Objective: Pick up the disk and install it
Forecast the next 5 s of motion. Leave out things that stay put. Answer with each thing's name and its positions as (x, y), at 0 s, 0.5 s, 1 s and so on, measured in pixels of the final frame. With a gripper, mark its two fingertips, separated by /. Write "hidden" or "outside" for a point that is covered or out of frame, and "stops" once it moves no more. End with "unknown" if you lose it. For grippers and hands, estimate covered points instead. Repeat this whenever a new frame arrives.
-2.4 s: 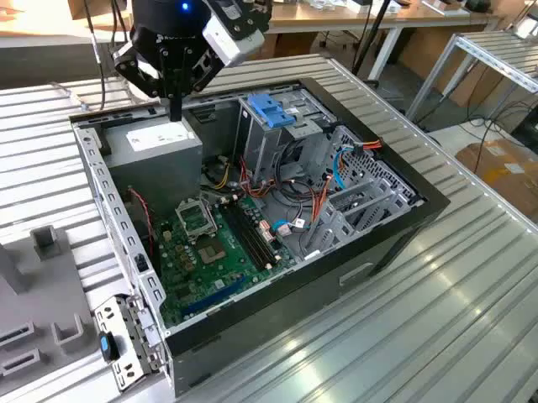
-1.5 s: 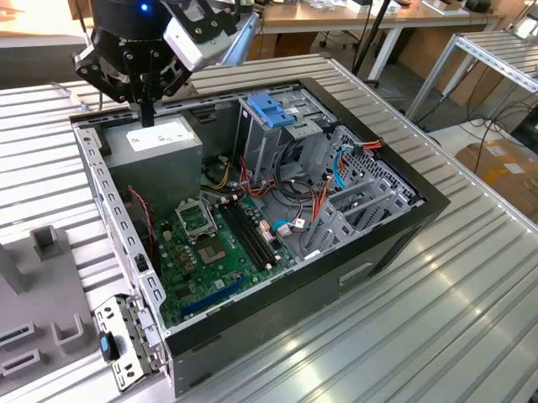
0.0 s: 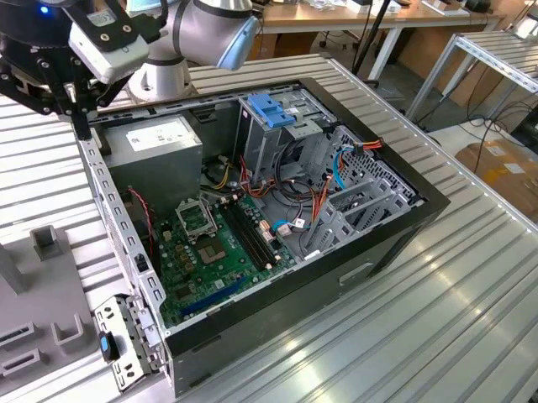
gripper: (85, 139)/(84, 139) (61, 144)/(61, 144) (19, 153)/(19, 153) outside outside outside outside outside outside stops

